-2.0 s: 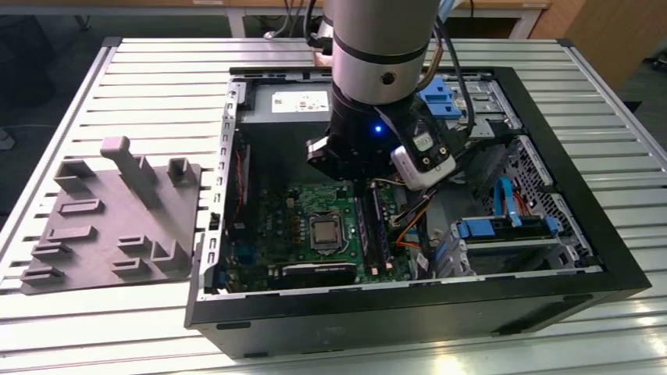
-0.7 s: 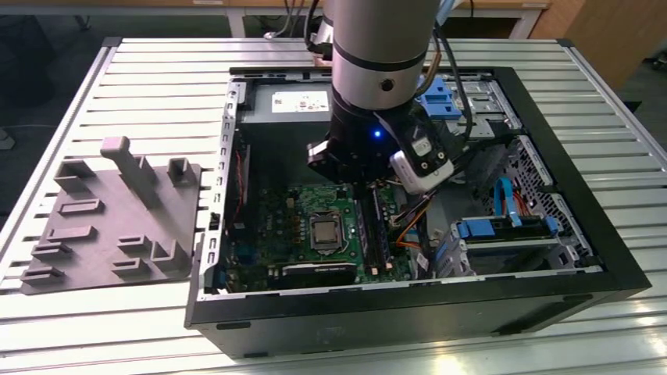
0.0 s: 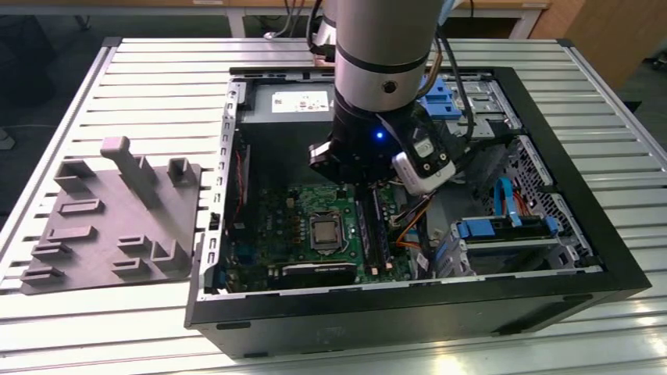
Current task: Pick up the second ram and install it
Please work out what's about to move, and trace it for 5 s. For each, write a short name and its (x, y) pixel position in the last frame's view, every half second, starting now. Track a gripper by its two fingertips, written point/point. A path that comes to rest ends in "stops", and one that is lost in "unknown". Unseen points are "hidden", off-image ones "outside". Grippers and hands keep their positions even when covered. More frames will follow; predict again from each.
black robot gripper: (357, 192)/(365, 192) (359, 192)/(366, 192) (359, 194)/(366, 194) (359, 196)/(366, 196) (359, 198)/(367, 198) (360, 200)/(368, 200) (362, 201)/(369, 201) (364, 202)/(371, 202) stops

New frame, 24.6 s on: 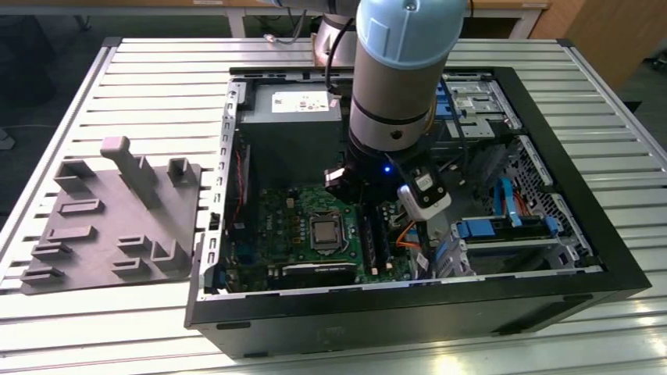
black robot gripper: (365, 215)/(372, 215) (366, 211)/(373, 211) (367, 207)/(374, 207) (367, 205)/(374, 205) (367, 205)/(374, 205) (367, 205)/(374, 205) (366, 205)/(374, 205) (366, 204)/(373, 204) (365, 202)/(373, 202) stops

